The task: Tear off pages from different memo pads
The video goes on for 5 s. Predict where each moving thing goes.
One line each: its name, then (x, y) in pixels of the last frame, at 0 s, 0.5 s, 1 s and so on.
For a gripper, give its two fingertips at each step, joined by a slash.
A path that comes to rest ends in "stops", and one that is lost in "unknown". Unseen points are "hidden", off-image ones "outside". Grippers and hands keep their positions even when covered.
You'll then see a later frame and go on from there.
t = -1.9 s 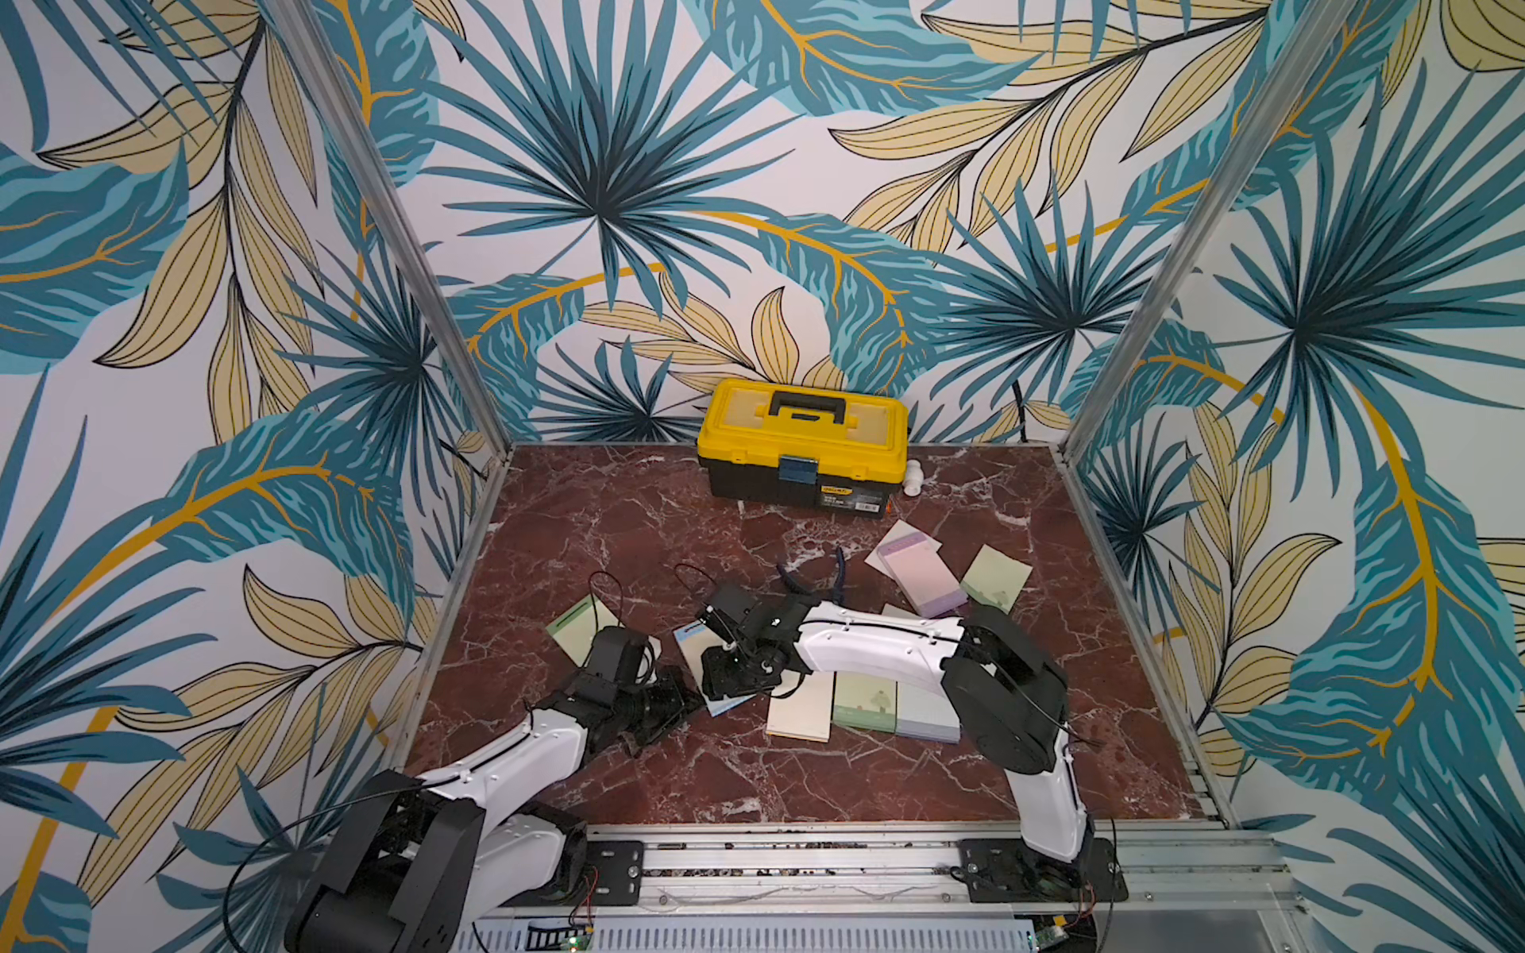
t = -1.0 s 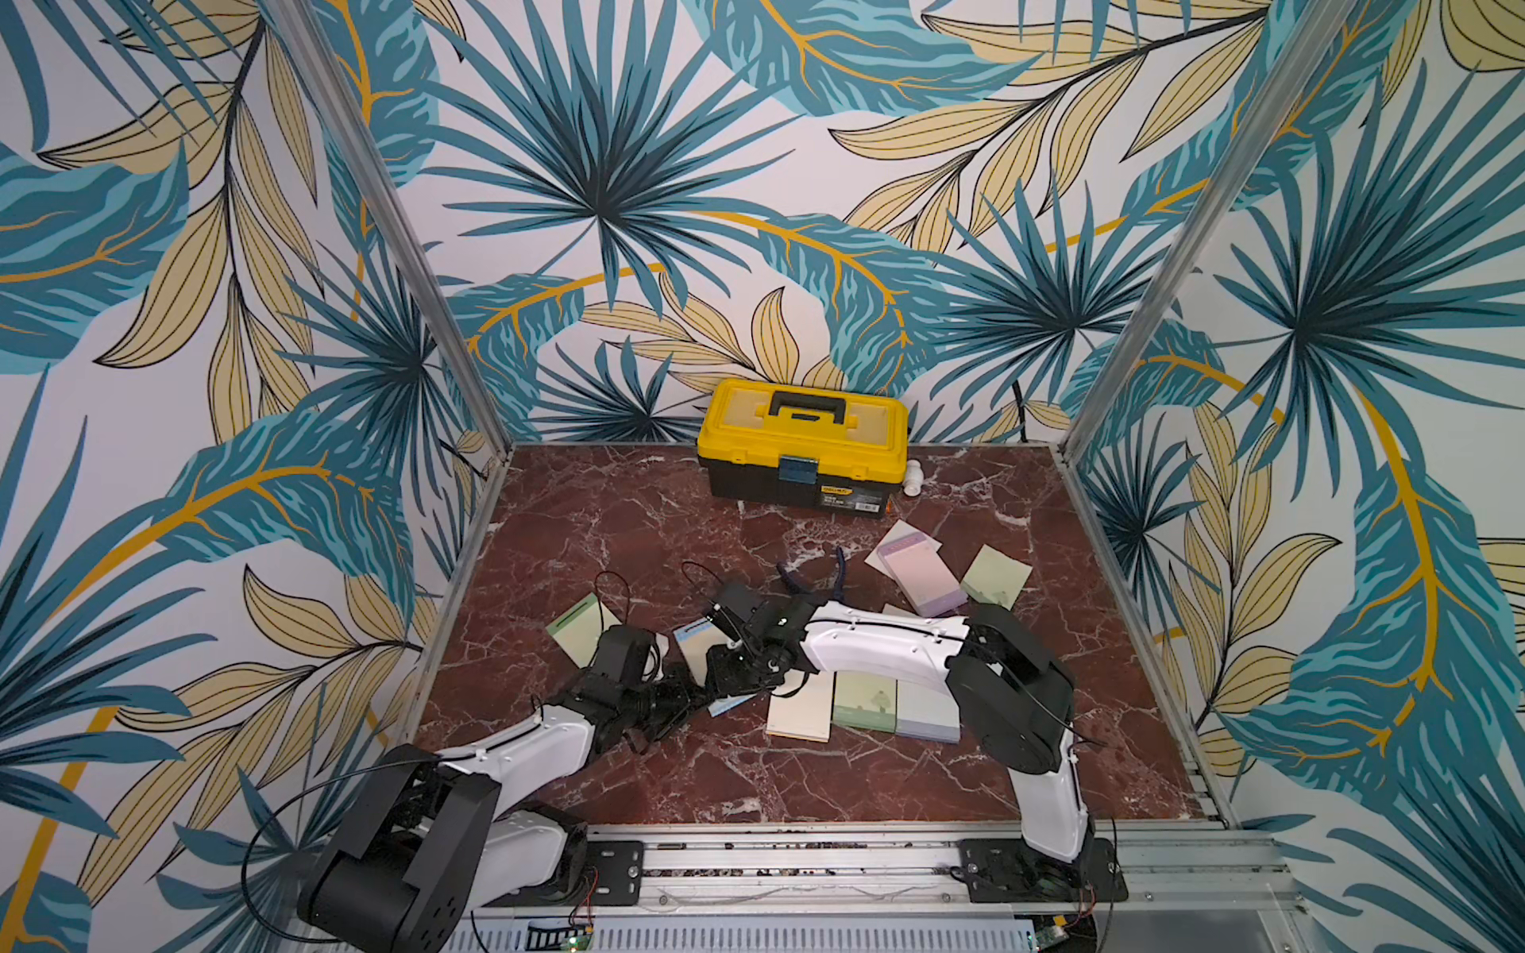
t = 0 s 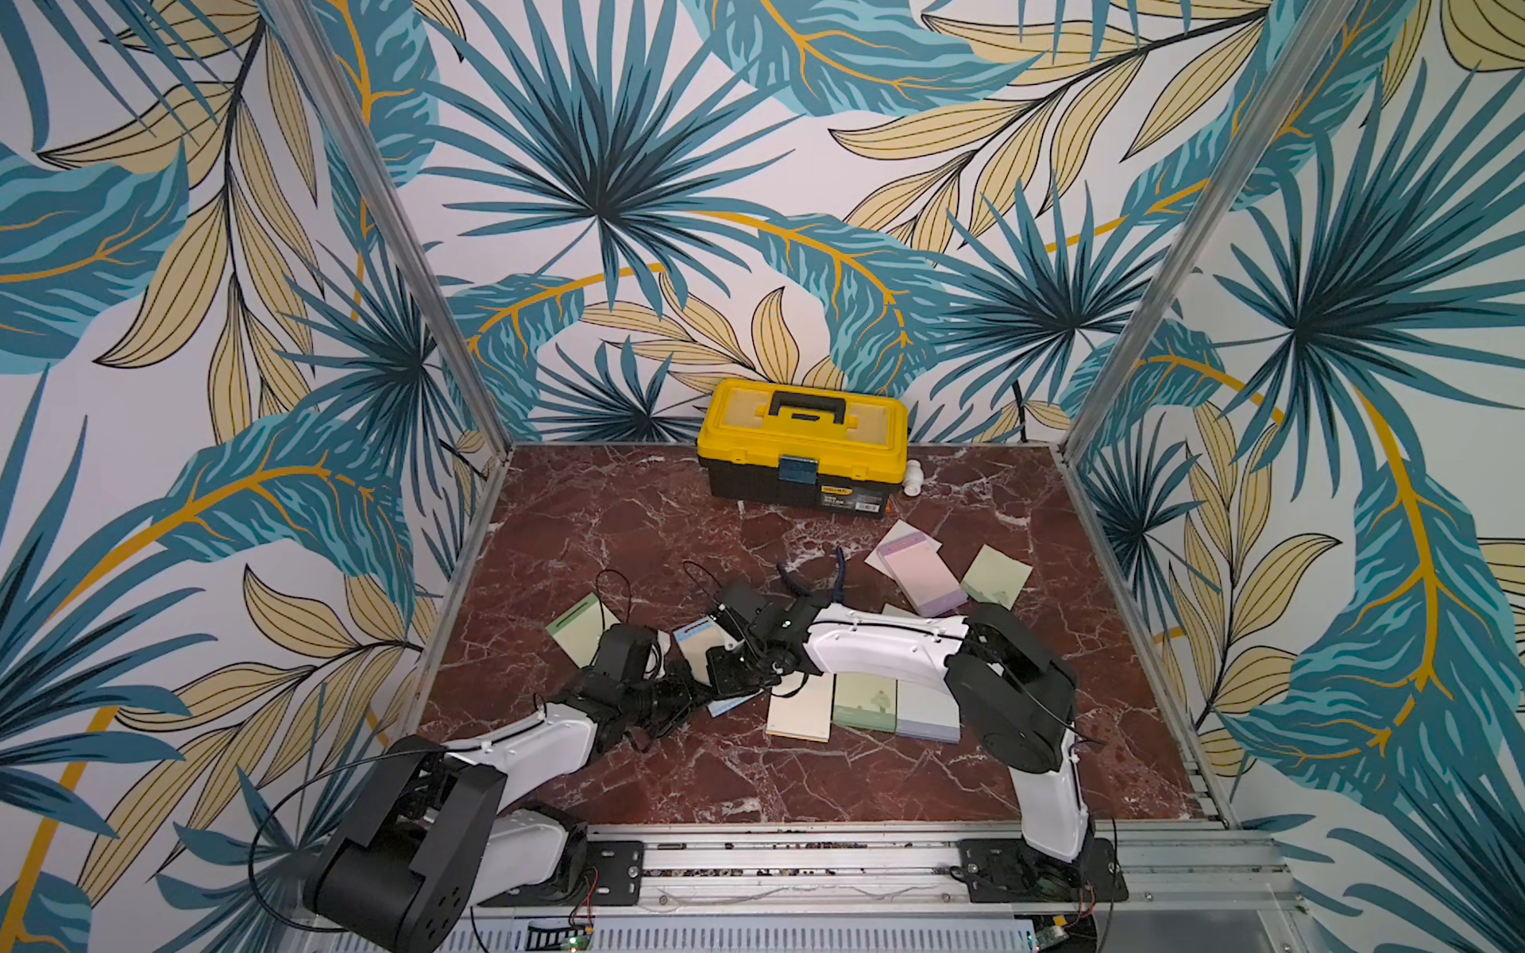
blue-edged memo pad: (717, 662) (725, 662) (730, 665) (730, 670) (736, 661) (735, 654) (727, 656) (717, 652) (704, 630) (692, 609) (689, 605)
cream memo page: (717, 662) (725, 662) (730, 665) (730, 669) (740, 639) (749, 606) (752, 620) (734, 637) (706, 631) (695, 612) (693, 608)
left gripper: (715, 689)/(710, 696) (706, 681)/(699, 692) (704, 669)/(697, 683) (723, 653)/(720, 663) (732, 645)/(729, 653) (734, 637)/(730, 644) (728, 639)/(725, 647) (714, 634)/(711, 643) (700, 611)/(696, 623) (694, 593)/(689, 605) (693, 588)/(689, 600)
right gripper: (712, 686)/(722, 698) (718, 661)/(729, 673) (724, 641)/(736, 652) (734, 639)/(747, 649) (752, 623)/(763, 631) (772, 606)/(779, 613) (772, 614)/(779, 620) (768, 618)/(778, 624) (759, 617)/(775, 630) (734, 620)/(757, 641) (698, 629)/(724, 660)

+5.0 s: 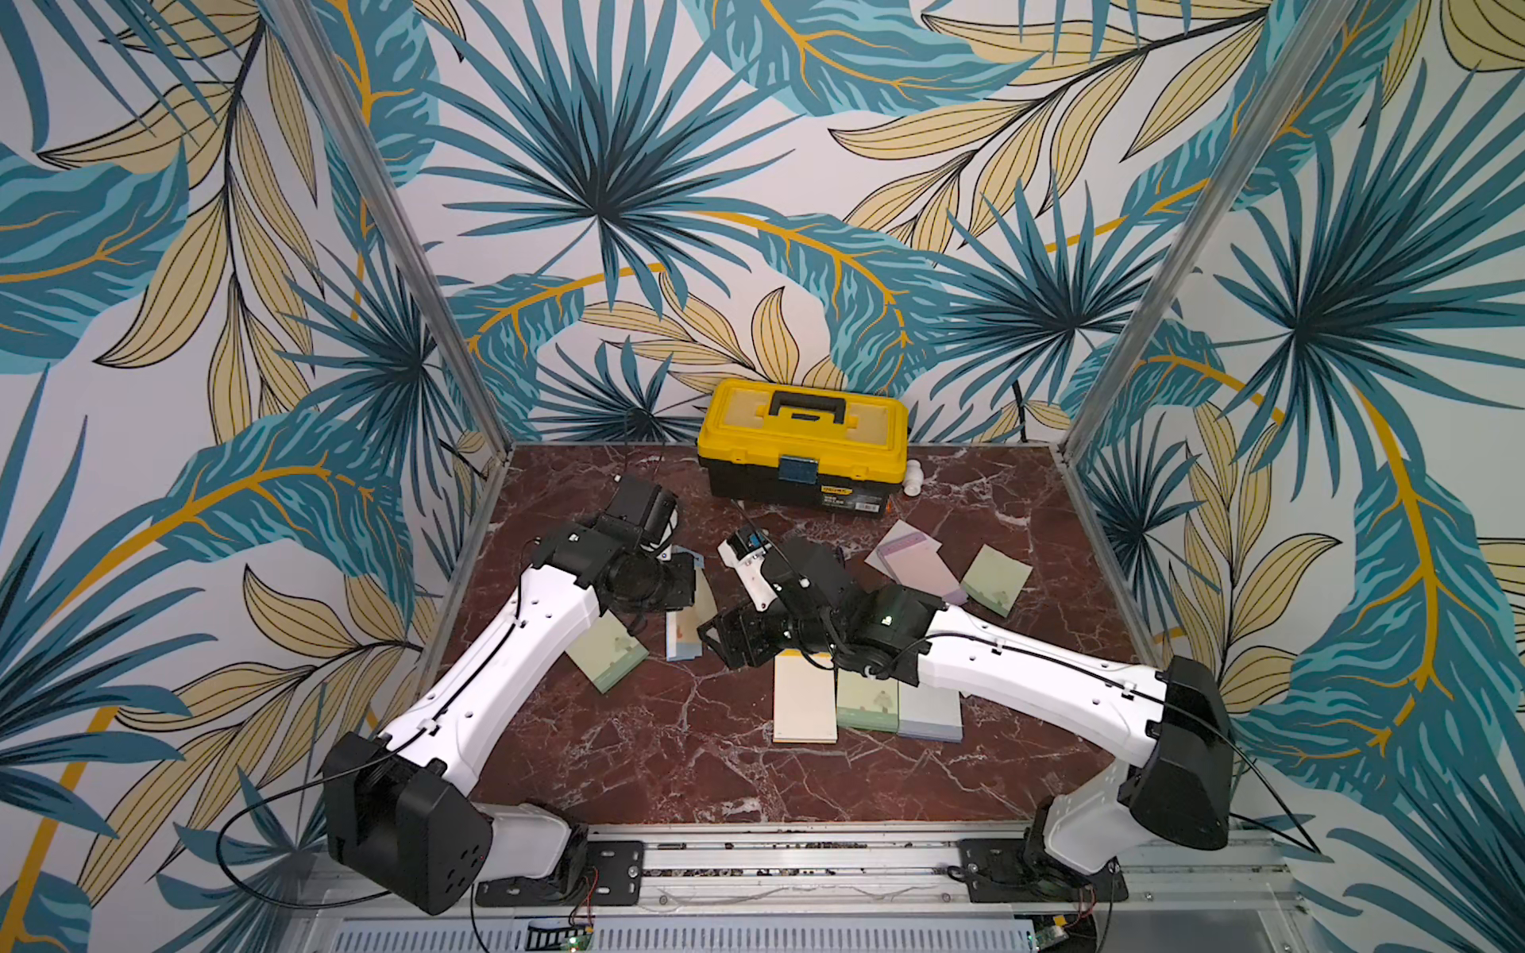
blue-edged memo pad: (689, 605) (694, 607) (694, 610) (699, 618) (705, 623) (708, 624) (711, 631) stops
cream memo page: (693, 608) (701, 608) (709, 604) (719, 613) (740, 624) (766, 626) (771, 628) (777, 623) (778, 616) (805, 602) (847, 583)
left gripper: (693, 588)/(689, 600) (697, 588)/(692, 600) (698, 592)/(693, 604) (705, 602)/(699, 614) (713, 609)/(706, 619) (717, 612)/(710, 621) (721, 619)/(713, 629) stops
right gripper: (698, 629)/(724, 660) (696, 633)/(723, 667) (710, 638)/(726, 671) (725, 629)/(735, 647) (745, 626)/(751, 633) (766, 628)/(771, 635) (776, 625)/(781, 632) (797, 610)/(801, 617) (808, 601)/(813, 608) (831, 590)/(836, 597) (863, 575)/(868, 582)

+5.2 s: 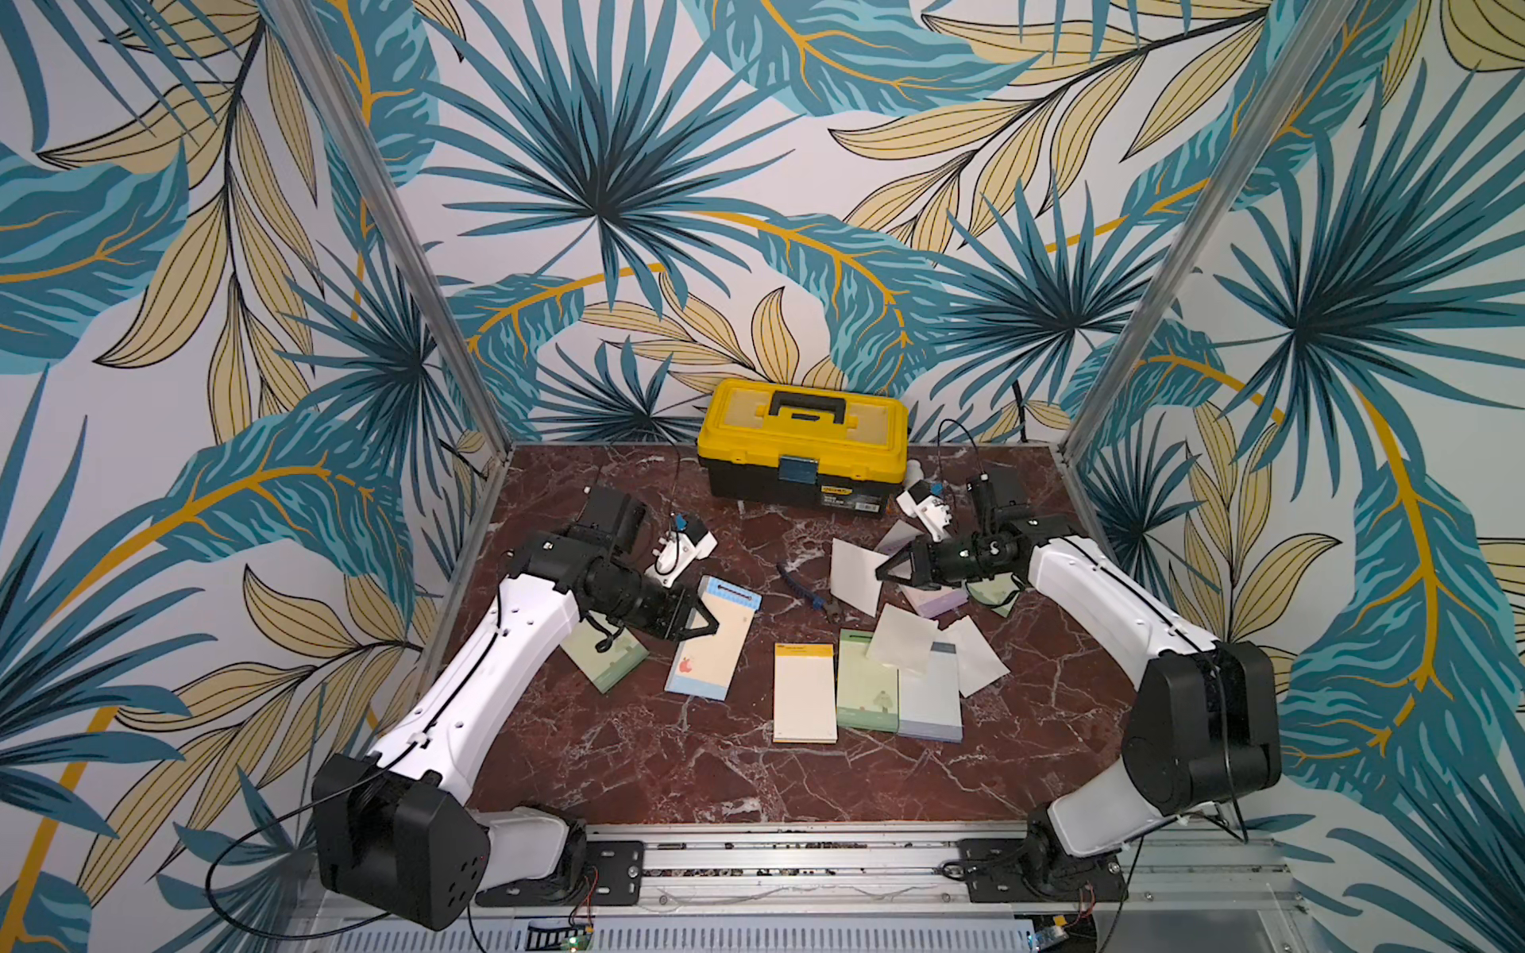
blue-edged memo pad: (712, 639) (746, 596) (751, 612) (751, 614) (751, 615) (751, 615) (751, 615) (751, 615) (756, 618) stops
cream memo page: (858, 577) (920, 562) (944, 560) (934, 573) stops
green memo pad: (598, 643) (598, 643) (598, 643) (598, 643) (598, 643) (600, 643) (613, 631) (646, 610) (682, 618) (705, 663) (708, 667)
left gripper: (720, 627)/(712, 634) (748, 581)/(743, 588) (753, 598)/(748, 608) (725, 564)/(718, 577) (635, 601)/(628, 613) (607, 627)/(600, 638) (627, 624)/(620, 634) (658, 609)/(652, 620) (688, 621)/(684, 632) (707, 672)/(702, 684) (666, 677)/(661, 693)
right gripper: (874, 569)/(879, 577) (929, 560)/(937, 567) (965, 562)/(984, 584) (931, 551)/(952, 569) (822, 562)/(840, 579) (725, 585)/(740, 598) (678, 602)/(693, 612) (680, 610)/(694, 619) (700, 635)/(715, 645) (722, 675)/(737, 685) (692, 663)/(706, 678)

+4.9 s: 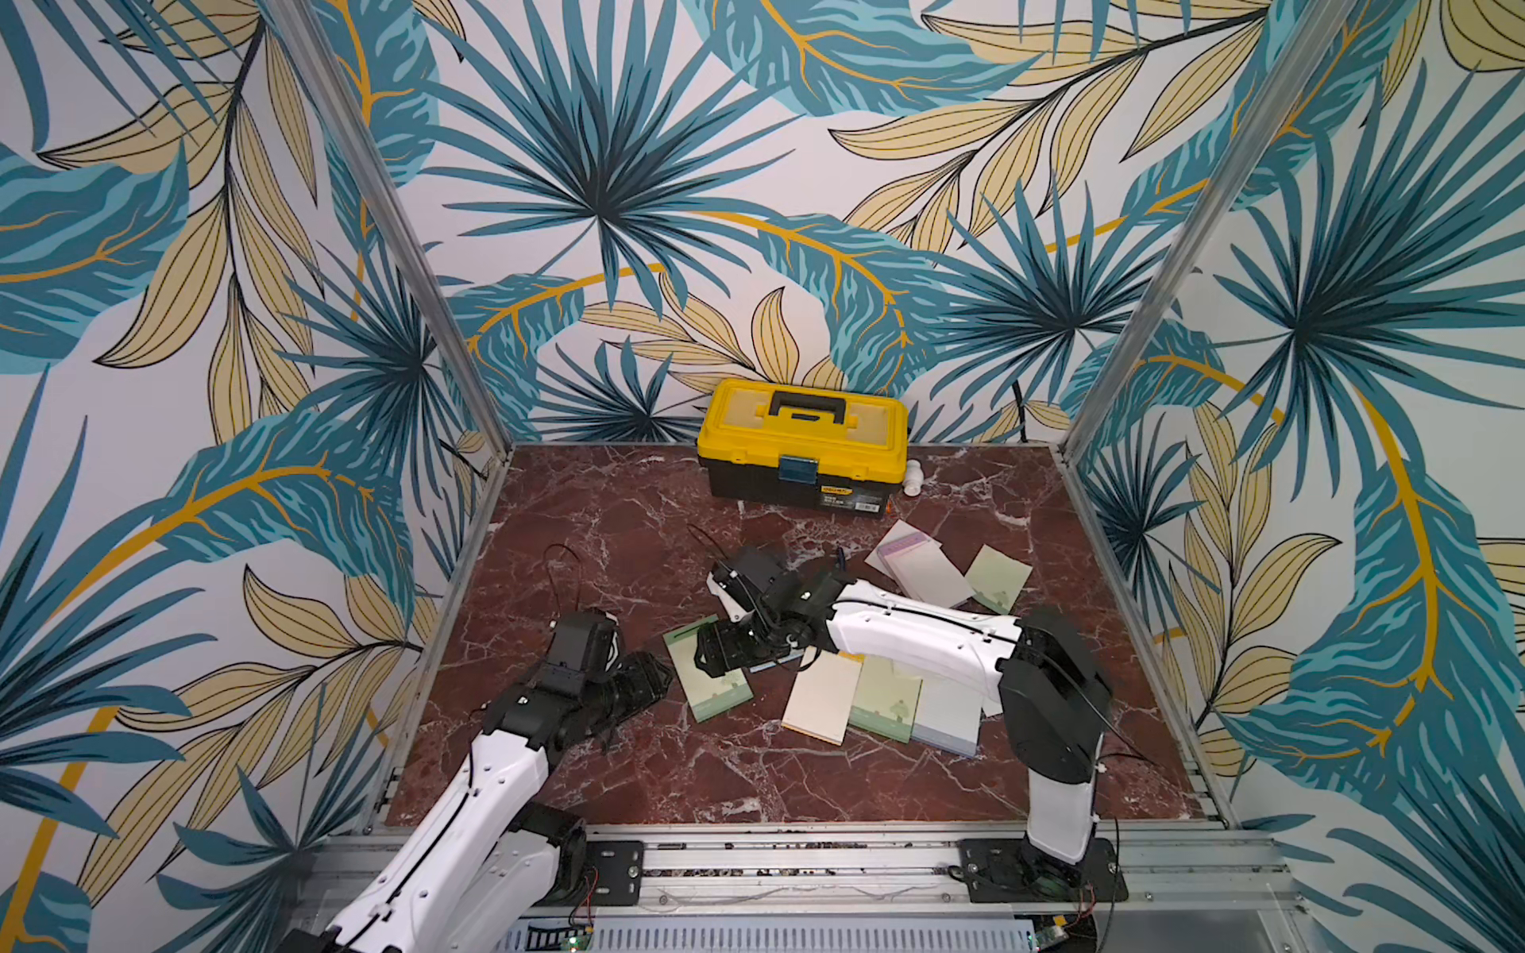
left gripper: (670, 674)/(665, 691) (646, 693)/(639, 710) (655, 698)/(648, 715) (660, 696)/(653, 712) (665, 695)/(658, 710) (670, 693)/(662, 708) (667, 710)/(658, 724) stops
right gripper: (696, 660)/(710, 674) (665, 686)/(679, 700) (667, 693)/(682, 708) stops

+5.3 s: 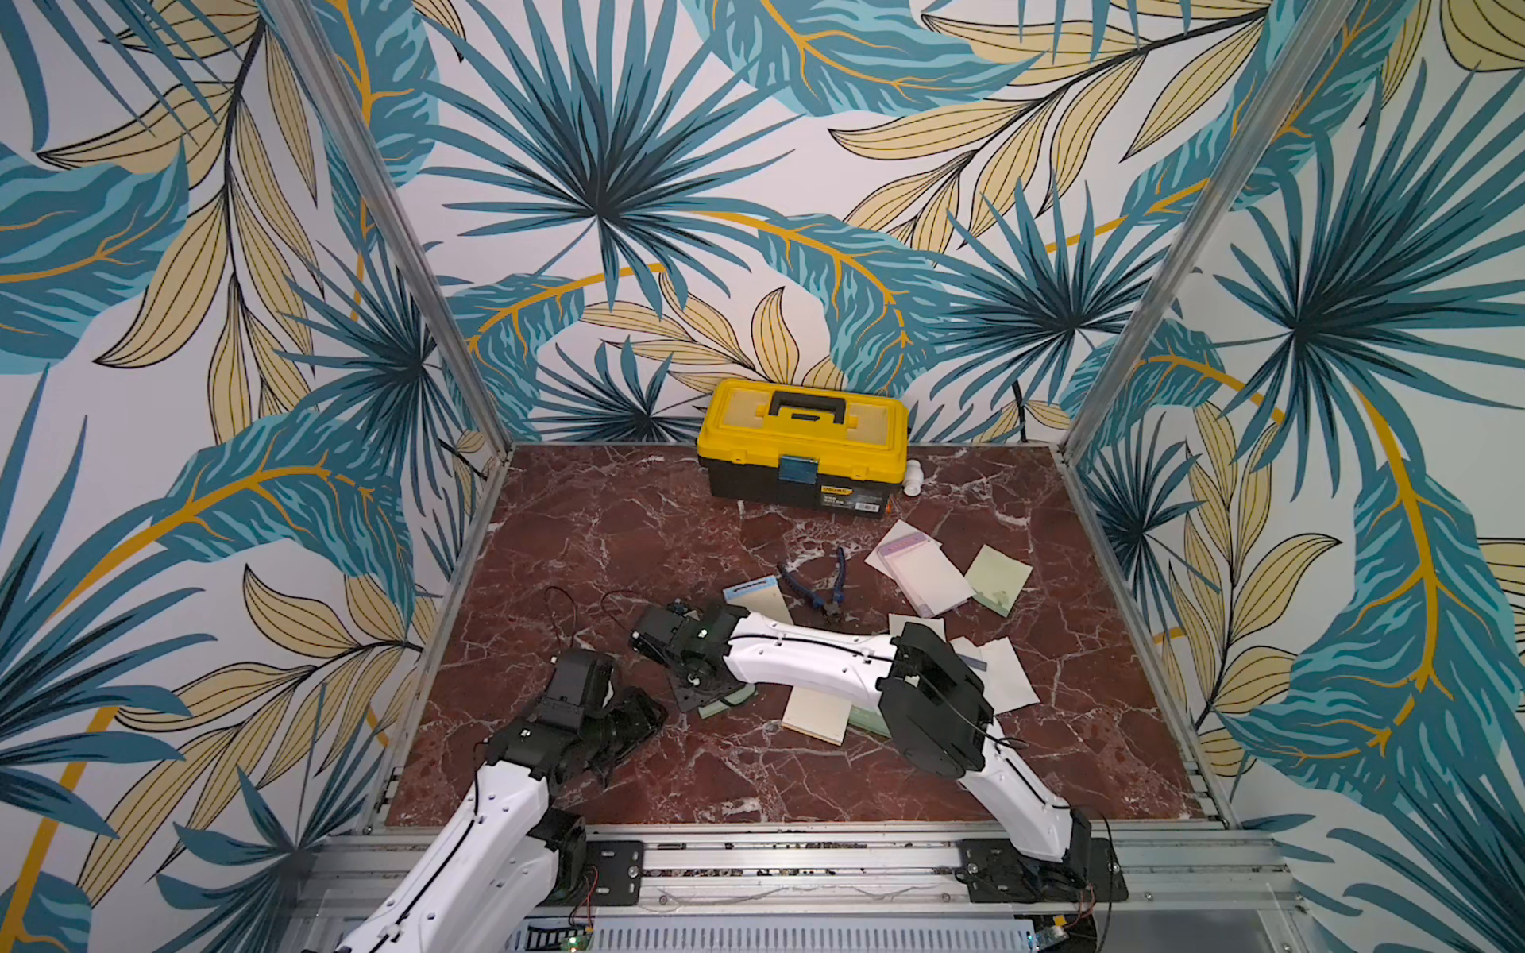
left gripper: (667, 710)/(658, 724) (670, 710)/(661, 725) (677, 705)/(668, 719) (682, 699)/(673, 713) (685, 693)/(676, 707) (687, 687)/(680, 701) (691, 683)/(683, 696) (691, 685)/(684, 697) (684, 696)/(677, 708) (679, 702)/(671, 714) (674, 708)/(665, 721)

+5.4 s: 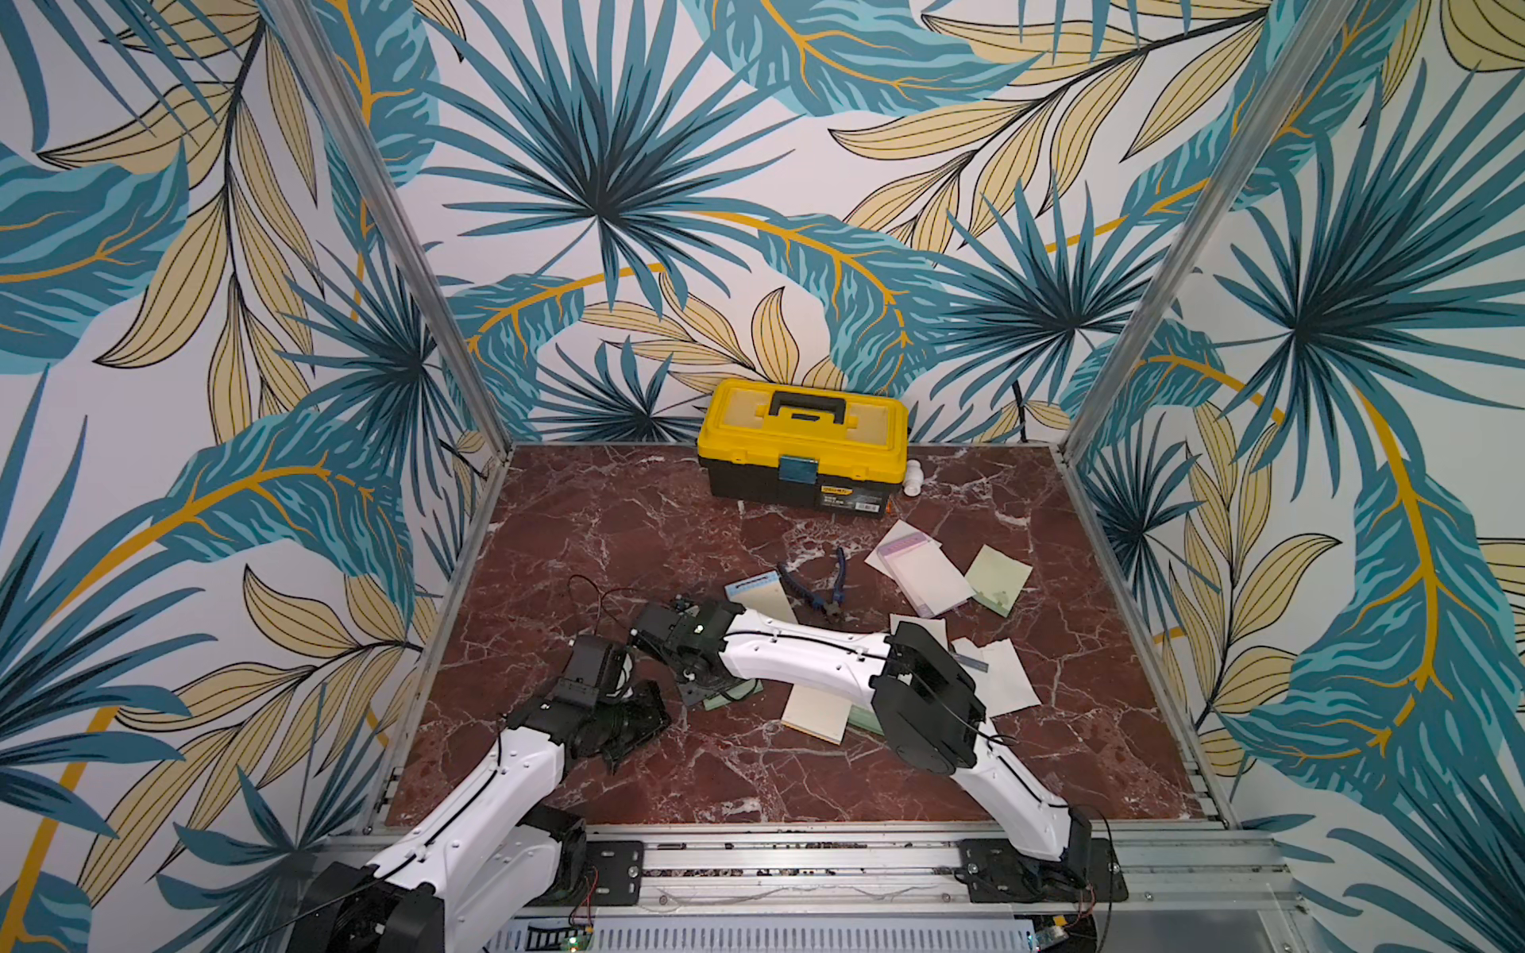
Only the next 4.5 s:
left gripper: (670, 712)/(660, 727) (678, 705)/(670, 718) (686, 698)/(679, 710) (696, 688)/(689, 700) stops

